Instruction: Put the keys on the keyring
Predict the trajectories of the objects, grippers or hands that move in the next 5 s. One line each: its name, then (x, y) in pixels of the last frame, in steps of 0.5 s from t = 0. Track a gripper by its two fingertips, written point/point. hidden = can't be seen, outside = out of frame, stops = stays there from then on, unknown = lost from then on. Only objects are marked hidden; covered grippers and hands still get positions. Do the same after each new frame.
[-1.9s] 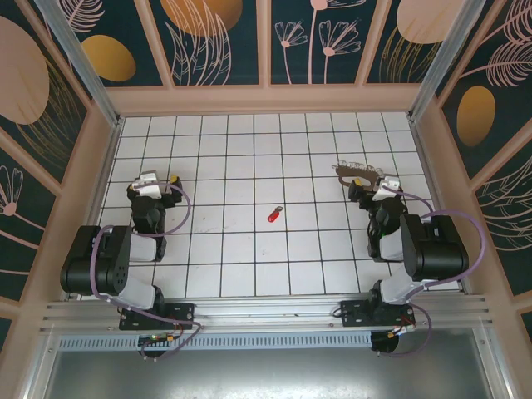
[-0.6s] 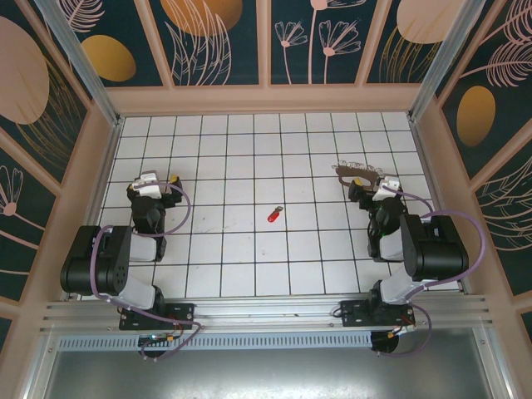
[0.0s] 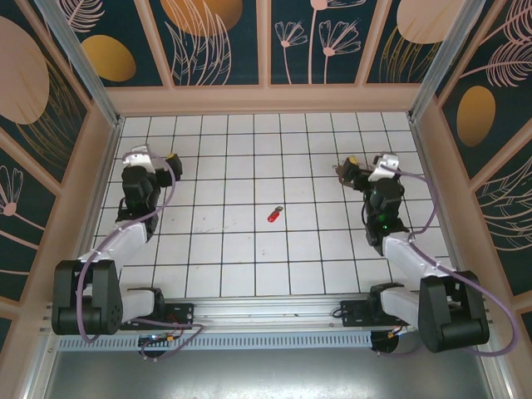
metal key holder plate with rings: (359, 176) (359, 176) (357, 176) (347, 180) (325, 190) (309, 205) stops
robot's left gripper: (142, 162)/(171, 156) (182, 172)/(203, 165) (194, 179)/(214, 172) (191, 181)/(211, 172) (191, 181)/(211, 172) (190, 184)/(211, 175) (203, 186)/(222, 180) (207, 185)/(226, 180) stops
robot's right gripper: (354, 158)/(384, 163) (333, 157)/(359, 163) (327, 166)/(351, 172) (322, 171)/(344, 177) (296, 189)/(319, 193) (290, 185)/(311, 187) (299, 197)/(310, 195) (302, 196)/(311, 196) stops

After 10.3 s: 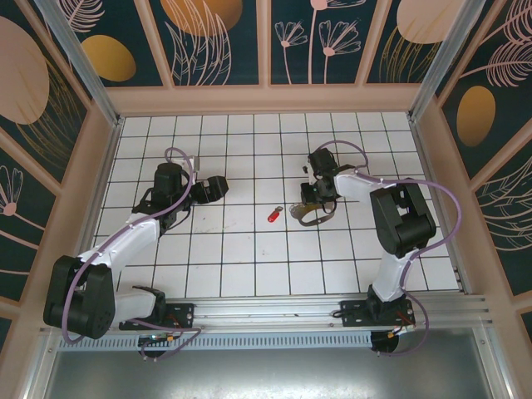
key with red tag: (275, 214) (275, 214) (275, 214) (275, 214) (275, 214) (275, 214) (275, 214) (275, 214) hidden (264, 228) (264, 228)
robot's left gripper: (205, 186)/(225, 182) (205, 186)/(225, 183) (216, 189)/(236, 188) (238, 192)/(254, 193) (257, 195)/(268, 197) (271, 202)/(283, 206) (272, 206)/(283, 211) (275, 208)/(278, 209) (270, 218)/(271, 219) (267, 224)/(272, 227) (272, 214)/(277, 217)
robot's right gripper: (306, 199)/(309, 199) (307, 199)/(307, 199) (310, 203)/(311, 203) (308, 200)/(308, 200) (316, 201)/(317, 201) (320, 202)/(321, 202) stops

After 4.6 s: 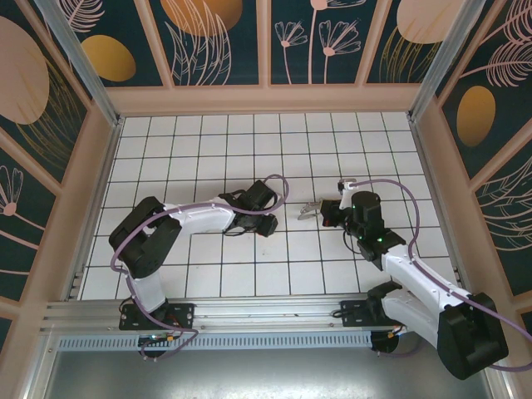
key with red tag: (264, 228) (264, 228) (264, 228) (265, 228) (266, 228) (266, 228) hidden (276, 224) (273, 230) hidden hidden
robot's left gripper: (267, 224)/(272, 227) (272, 214)/(276, 216) (268, 220)/(272, 222) (270, 222)/(274, 224) (270, 220)/(278, 224) (270, 219)/(274, 221) (271, 221)/(271, 221) (277, 217)/(277, 217) (275, 225)/(275, 225) (271, 224)/(277, 228) (268, 233)/(275, 237)

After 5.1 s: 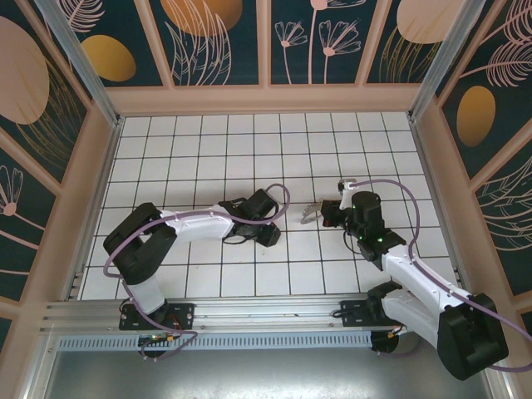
metal key holder plate with rings: (313, 212) (303, 216) (290, 221) (284, 221) stops
robot's left gripper: (269, 234)/(275, 237) (270, 223)/(275, 226) (267, 205)/(272, 210) (275, 206)/(278, 212) (277, 206)/(279, 212) (278, 210)/(279, 213) (279, 210)/(280, 213) (280, 213)/(280, 213) (280, 212)/(280, 212) (275, 207)/(278, 215) (274, 208)/(277, 215)
robot's right gripper: (323, 202)/(323, 202) (312, 205)/(313, 205) (294, 212)/(295, 212) (287, 210)/(287, 210) (284, 213)/(284, 212) stops

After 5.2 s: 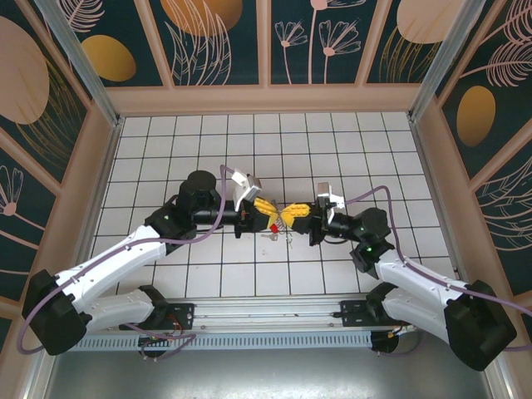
metal key holder plate with rings: (281, 222) (283, 224) (277, 221) (277, 228) (275, 230) (274, 232) (273, 234) (274, 237) (275, 237) (276, 235) (277, 233)
robot's left gripper: (275, 211)/(277, 216) (278, 215)/(278, 215) (273, 214)/(273, 214) (267, 219)/(267, 219) (268, 226)/(268, 226) (268, 227)/(269, 227) (271, 229)/(271, 229) (271, 229)/(271, 229) (270, 229)/(271, 229) (270, 228)/(270, 229) (269, 217)/(272, 227)
robot's right gripper: (283, 213)/(283, 213) (283, 213)/(283, 212) (282, 214)/(285, 205) (283, 216)/(287, 207) (279, 223)/(281, 213) (277, 228)/(278, 218) (273, 228)/(273, 224) (273, 229)/(273, 222) (274, 231)/(274, 224) (274, 227)/(274, 227) (276, 223)/(276, 223)

